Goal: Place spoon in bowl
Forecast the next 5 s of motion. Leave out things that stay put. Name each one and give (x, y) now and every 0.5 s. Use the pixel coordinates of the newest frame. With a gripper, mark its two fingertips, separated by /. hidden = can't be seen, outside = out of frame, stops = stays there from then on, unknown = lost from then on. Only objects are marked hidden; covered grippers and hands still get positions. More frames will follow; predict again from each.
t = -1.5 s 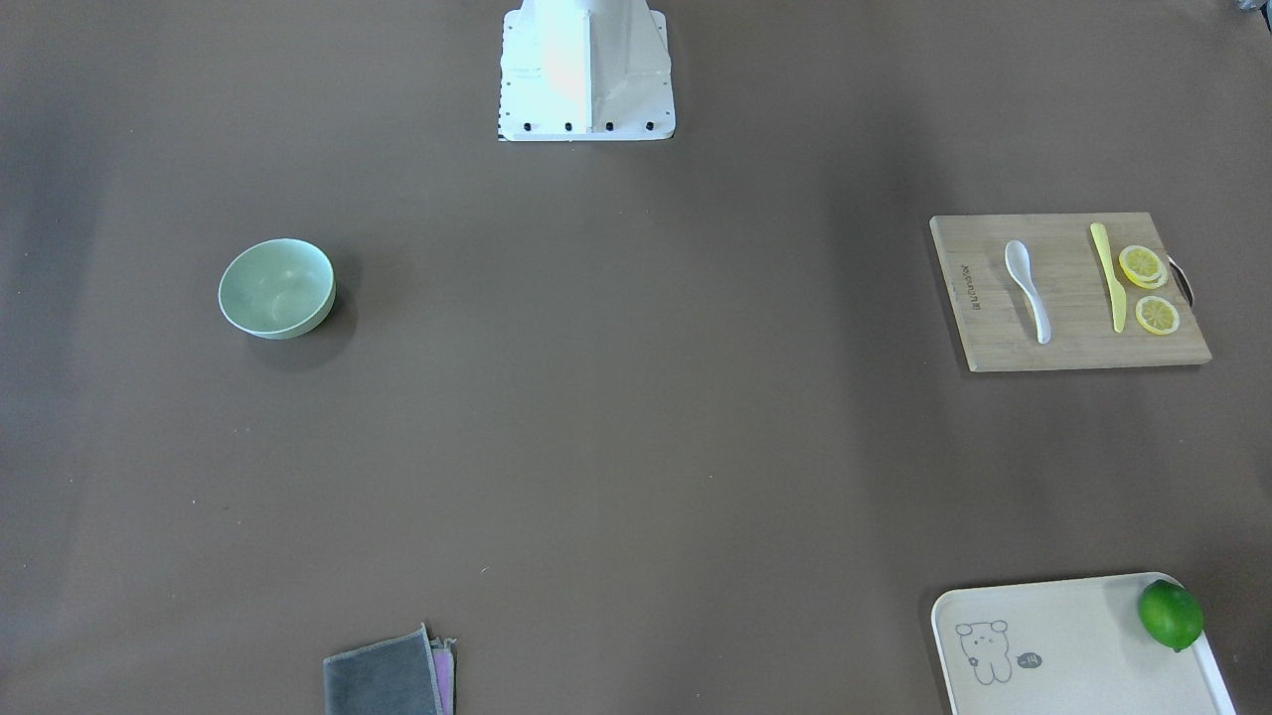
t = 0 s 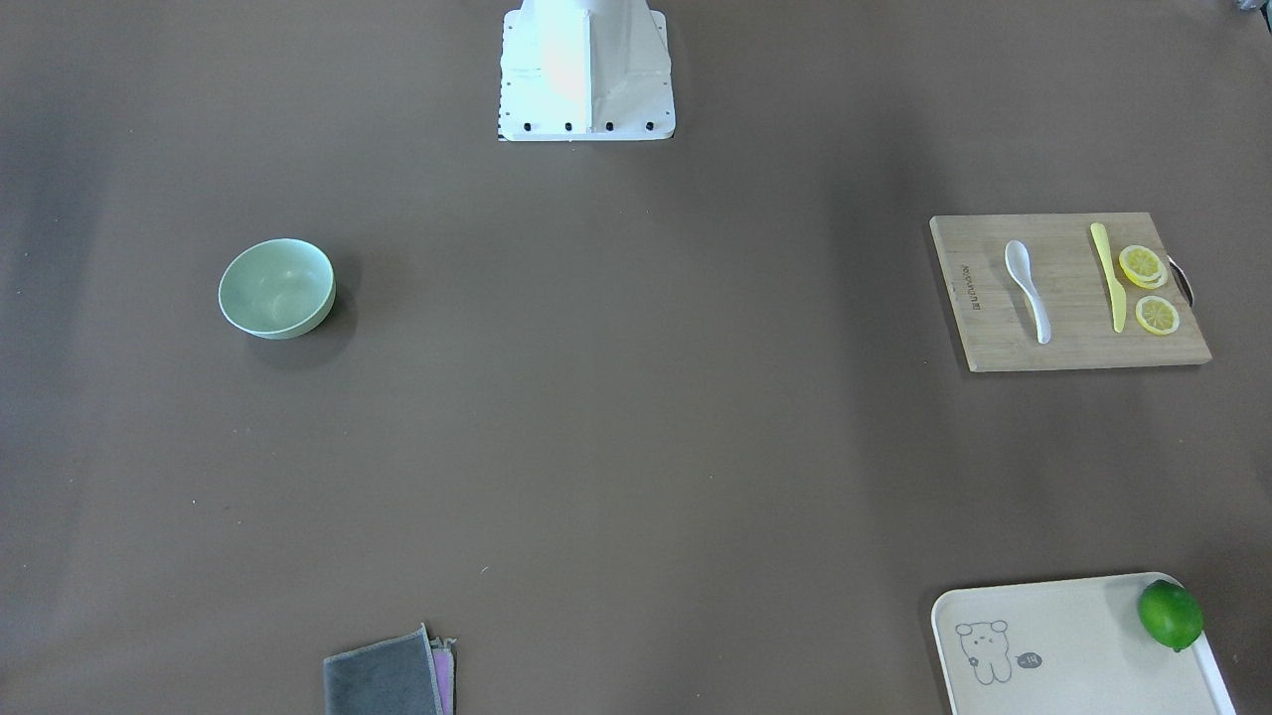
light green bowl: (276, 288) (276, 288) (276, 288) (276, 288) (276, 288) (276, 288) (277, 288) (282, 287) (287, 287) (298, 286) (373, 282)
robot's left gripper: outside outside outside outside/(1270, 200) outside/(1226, 216) (1210, 253)/(1140, 237) (1155, 264)/(1087, 250) (1151, 266)/(1083, 253) (1147, 267)/(1079, 255) (1122, 273)/(1065, 266) (1094, 290)/(1046, 285)
robot's right gripper: outside outside outside outside (33, 281)/outside (150, 288)/(76, 300) (218, 291)/(155, 303) (244, 291)/(189, 302) (244, 298)/(212, 305) (246, 299)/(243, 300) (325, 293)/(322, 294)

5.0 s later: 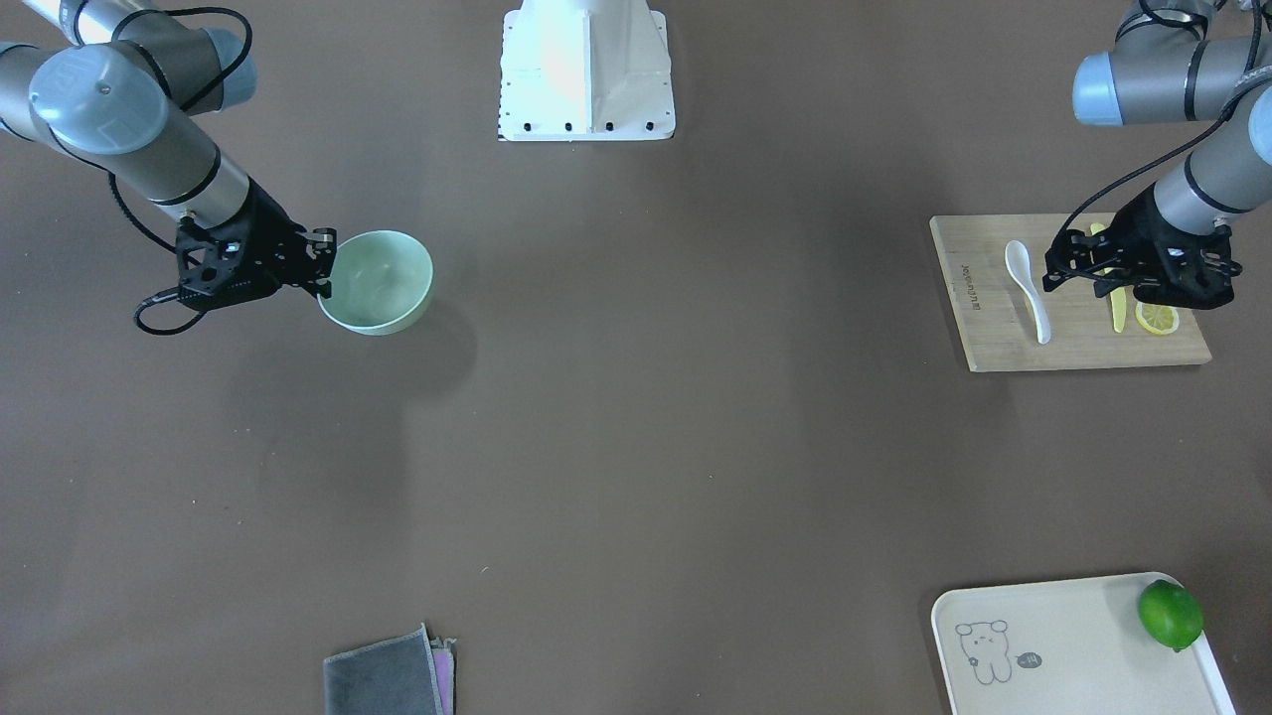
light green bowl: (376, 282) (452, 260) (528, 238) (571, 226) (577, 228) stops
white spoon: (1028, 286) (1028, 286) (1028, 286) (1025, 286) (988, 282) (899, 270) (811, 258) (669, 231) (612, 226) (592, 233) (585, 252)
robot's left gripper: (1093, 291)/(1046, 286) (1071, 302)/(1024, 297) (1067, 307)/(1024, 303) (1051, 313)/(1013, 310) (1031, 313)/(1017, 313) (986, 324)/(974, 323) (832, 297)/(819, 296) (665, 256)/(653, 255) (618, 251)/(606, 250) (607, 247)/(581, 244) (650, 242)/(582, 236)
robot's right gripper: (329, 292)/(326, 293) (436, 264)/(433, 265) (501, 242)/(498, 242) (521, 231)/(519, 232) (533, 228)/(515, 231) (535, 231)/(474, 240) (412, 271)/(343, 276) (239, 297)/(165, 303) (152, 295)/(75, 300) (137, 292)/(60, 296) (122, 291)/(44, 295)

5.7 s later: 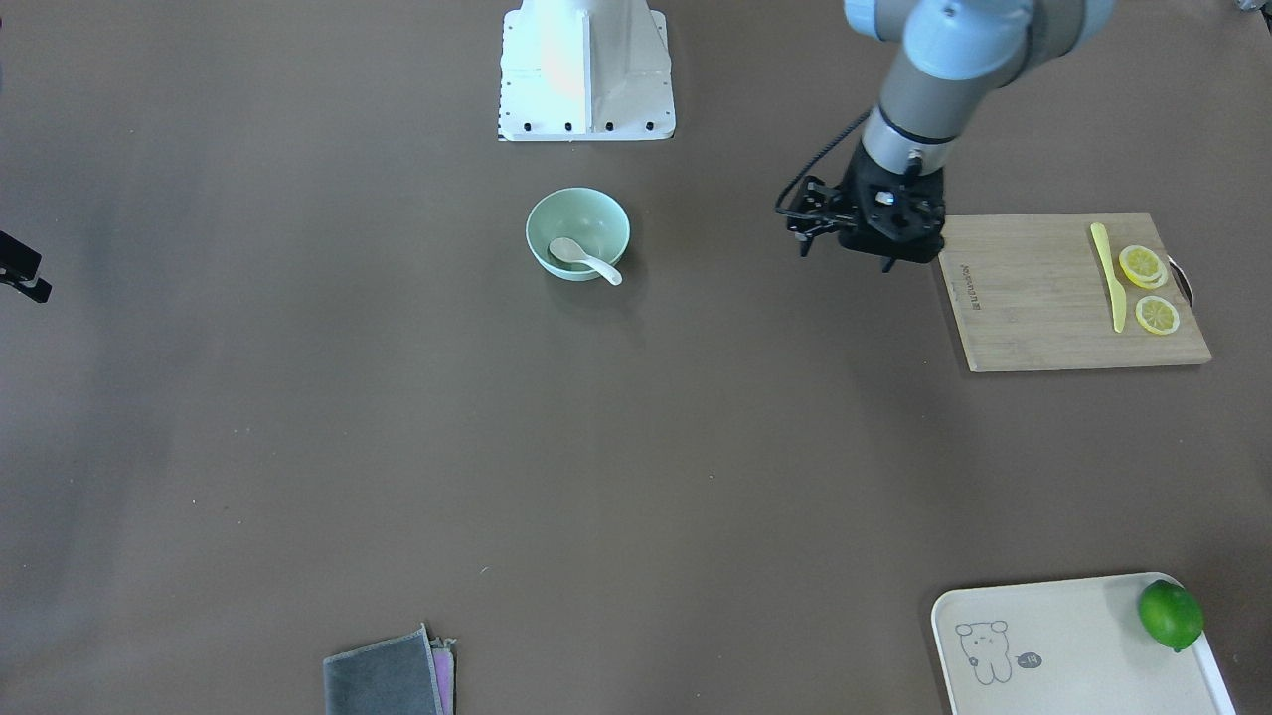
robot's left gripper: (882, 267)/(808, 252) (1141, 263)/(1062, 237) outside/(1222, 222) outside/(1265, 216) outside/(1268, 212) outside outside outside stops
robot's right gripper: (43, 295)/outside (10, 298)/outside (5, 299)/outside outside outside outside outside outside outside stops

